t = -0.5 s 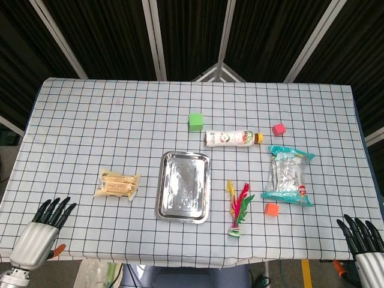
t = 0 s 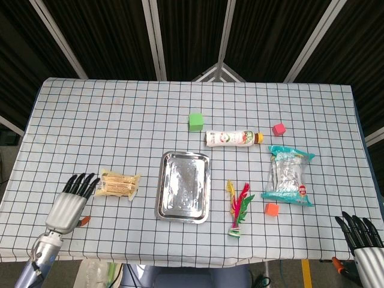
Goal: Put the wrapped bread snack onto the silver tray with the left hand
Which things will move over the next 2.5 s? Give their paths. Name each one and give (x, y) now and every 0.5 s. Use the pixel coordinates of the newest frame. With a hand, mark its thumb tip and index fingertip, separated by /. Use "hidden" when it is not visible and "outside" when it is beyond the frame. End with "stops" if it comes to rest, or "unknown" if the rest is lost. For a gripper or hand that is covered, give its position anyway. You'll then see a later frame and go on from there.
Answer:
wrapped bread snack: (118, 185) (118, 185) (122, 181) (138, 176) (171, 175) (190, 180)
left hand: (89, 217)/(100, 178) (116, 197)/(125, 163) (120, 190)/(128, 166) (136, 190)/(145, 163) (166, 187)/(178, 158) (183, 189)/(197, 158)
right hand: (334, 258)/(335, 217) (343, 251)/(349, 209) (343, 248)/(350, 207) (344, 247)/(351, 205) (347, 243)/(354, 201) (350, 241)/(359, 200)

